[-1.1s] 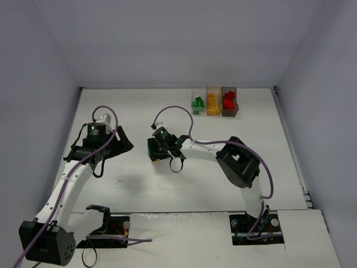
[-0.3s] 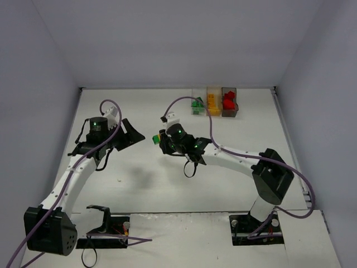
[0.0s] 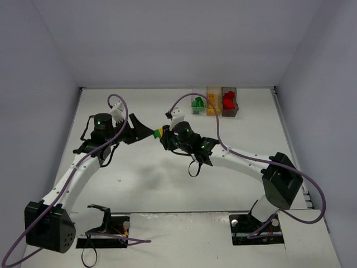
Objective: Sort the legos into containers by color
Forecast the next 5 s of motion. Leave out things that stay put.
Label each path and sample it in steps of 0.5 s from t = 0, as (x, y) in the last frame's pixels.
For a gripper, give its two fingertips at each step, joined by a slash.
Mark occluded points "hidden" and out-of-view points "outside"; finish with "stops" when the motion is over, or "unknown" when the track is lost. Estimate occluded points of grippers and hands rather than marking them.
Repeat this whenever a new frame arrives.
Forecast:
green lego brick: (157, 133) (158, 133) (158, 134) (158, 135) (158, 135) (158, 136) (155, 138) (152, 138) (155, 132) (160, 121) hidden
rounded yellow lego piece: (162, 133) (162, 132) (163, 132) (163, 133) (175, 128) (188, 123) hidden hidden hidden hidden hidden
robot's left gripper: (146, 134)/(152, 132) (150, 135)/(157, 133) (153, 132)/(158, 131) (154, 132)/(159, 131) (155, 132)/(158, 132) (156, 133)/(158, 133) (151, 136)/(154, 136) (148, 138)/(151, 137) (152, 129)/(155, 128) (158, 118)/(160, 116) (162, 114)/(164, 111)
robot's right gripper: (163, 140)/(166, 139) (163, 140)/(166, 139) (164, 140)/(167, 139) (163, 140)/(166, 139) (164, 139)/(167, 138) (188, 130)/(191, 129) (214, 99)/(217, 99) (213, 102)/(219, 102) (204, 105)/(214, 105) (171, 119)/(180, 114) (161, 119)/(170, 113)

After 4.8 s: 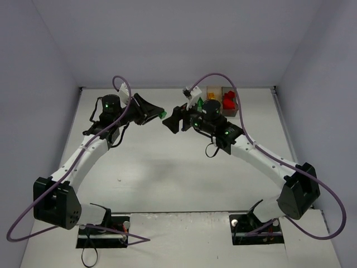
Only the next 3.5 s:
green lego brick: (162, 114) hidden (175, 111) hidden hidden (201, 95) stops
robot's left gripper: (160, 113)/(162, 111) (163, 114)/(165, 112) (150, 120)/(158, 114) (121, 135)/(134, 132) (113, 148)/(128, 145) (100, 152)/(117, 148) (94, 153)/(113, 149) (95, 150)/(114, 146)
robot's right gripper: (164, 122)/(173, 115) (163, 116)/(166, 115) (175, 113)/(178, 112) (196, 95)/(199, 94) (192, 94)/(204, 93) (224, 79)/(246, 79) (252, 122)/(277, 124) (256, 131)/(281, 133)

